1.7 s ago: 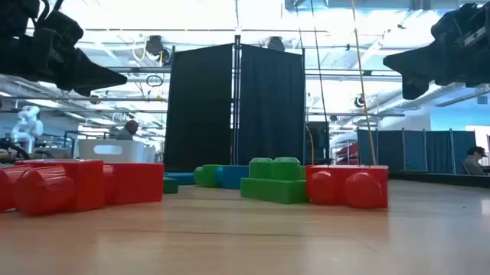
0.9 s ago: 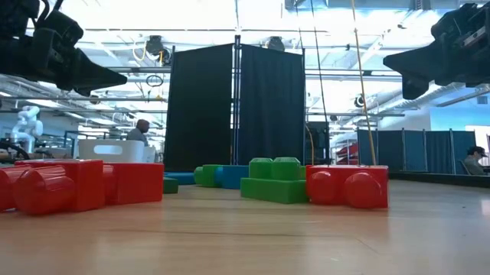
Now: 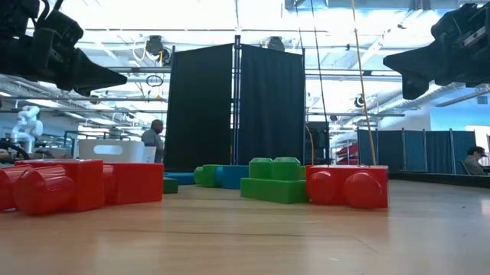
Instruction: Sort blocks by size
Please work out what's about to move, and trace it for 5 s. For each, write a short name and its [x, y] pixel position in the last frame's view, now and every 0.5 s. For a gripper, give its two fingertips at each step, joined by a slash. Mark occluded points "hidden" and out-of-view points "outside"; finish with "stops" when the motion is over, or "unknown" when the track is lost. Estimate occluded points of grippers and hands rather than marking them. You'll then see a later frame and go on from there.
long flat blue block: [162, 177] [162, 177] [162, 177] [162, 177] [162, 177] [162, 177] [162, 177] [162, 177] [162, 177] [167, 171] [172, 163]
robot's left gripper: [126, 82]/[126, 82] [127, 71]/[127, 71] [129, 77]/[129, 77] [137, 105]/[138, 100] [143, 112]/[145, 108] [151, 117]/[154, 115] [153, 136]/[157, 134] [157, 157]/[167, 157] [146, 173]/[157, 177] [147, 177]/[156, 179] [152, 176]/[156, 177]
robot's right gripper: [385, 61]/[385, 61] [386, 39]/[386, 39] [370, 67]/[370, 67] [356, 73]/[356, 80] [349, 91]/[350, 101] [342, 101]/[341, 110] [299, 90]/[303, 98] [288, 100]/[292, 105] [280, 89]/[285, 92] stops

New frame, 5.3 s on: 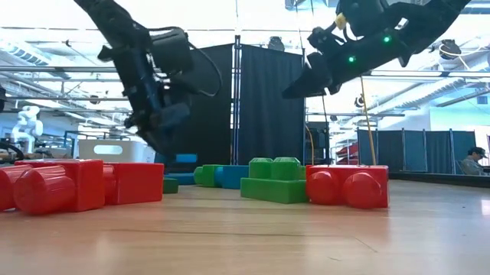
long flat blue block: [175, 158] [173, 134] [144, 122] [115, 139] [114, 140] hidden hidden hidden hidden hidden hidden
robot's left gripper: [167, 159]/[172, 159] [167, 132]/[171, 132] [137, 120]/[142, 121] [113, 139]/[119, 141] [113, 139]/[121, 141] [116, 138]/[124, 140] [120, 122]/[129, 123] [116, 130]/[128, 130] [115, 157]/[128, 160] [118, 163]/[130, 166] [113, 181]/[125, 184]
robot's right gripper: [282, 98]/[287, 98] [287, 105]/[292, 108] [296, 118]/[300, 120] stops

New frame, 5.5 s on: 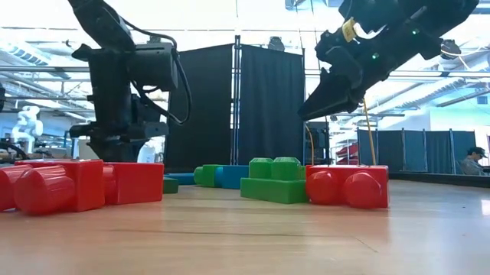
flat yellow block: hidden [135, 150] [135, 126] hidden hidden hidden hidden hidden hidden hidden hidden
robot's left gripper: [116, 183]/[125, 185] [127, 152]/[134, 151] [128, 125]/[134, 124] [122, 125]/[128, 125] [127, 132]/[133, 132] [123, 147]/[130, 148] [119, 147]/[129, 148] [132, 120]/[142, 118] [139, 113]/[149, 109] [126, 138]/[137, 136] [127, 157]/[138, 159]

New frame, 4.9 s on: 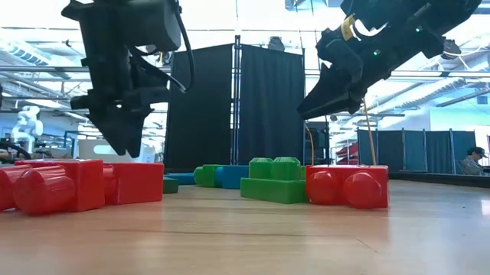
flat teal block: hidden hidden hidden hidden [130, 148] [132, 135] [130, 123] [124, 117] [120, 114] hidden hidden
robot's left gripper: [123, 155]/[134, 157] [112, 173]/[127, 179] [113, 182]/[129, 187] [119, 185]/[125, 187] [127, 164]/[132, 164] [129, 136]/[134, 136] [138, 109]/[144, 108] [124, 111]/[129, 111] [117, 123]/[123, 123] [126, 141]/[132, 142] [124, 146]/[134, 147]
robot's right gripper: [298, 111]/[302, 117] [298, 110]/[302, 116] [299, 109]/[302, 116] [299, 109]/[303, 115] [299, 109]/[303, 115] [318, 130]/[319, 133] [318, 131]/[319, 133] [318, 130]/[318, 132] [315, 129]/[317, 131] [315, 130]/[317, 132] [309, 151]/[311, 151]

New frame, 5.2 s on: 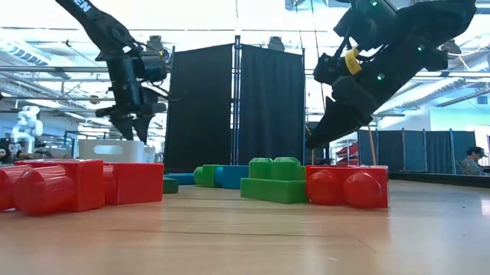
flat blue block: [176, 176] [176, 176] [176, 176] [176, 176] [176, 176] [174, 174] [161, 159] [149, 144] [139, 132] hidden hidden
robot's left gripper: [134, 143]/[144, 143] [164, 136]/[171, 134] [184, 141]/[192, 139] [183, 169]/[191, 169] [181, 180]/[188, 181] [181, 177]/[185, 178] [175, 152]/[178, 152] [161, 128]/[165, 128] [141, 132]/[145, 132] [130, 134]/[140, 135] [153, 133]/[162, 132]

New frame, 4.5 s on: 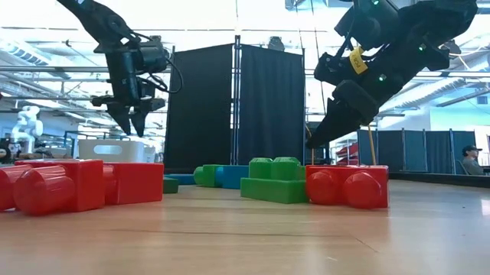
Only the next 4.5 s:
flat blue block: hidden hidden hidden hidden hidden hidden hidden [206, 163] [177, 132] [141, 133]
robot's left gripper: [130, 134]/[140, 135] [153, 133]/[162, 132] [201, 132]/[207, 129] [212, 163]/[217, 162] [214, 173]/[219, 173] [203, 178]/[208, 179] [204, 178]/[207, 179] [198, 163]/[200, 163] [168, 131]/[172, 131] [131, 132]/[136, 133]
robot's right gripper: [307, 147]/[308, 146] [307, 147]/[308, 146] [300, 139]/[302, 139] [301, 141]/[304, 141] [304, 144]/[306, 144] [304, 144]/[306, 144] [305, 145]/[307, 144] stops

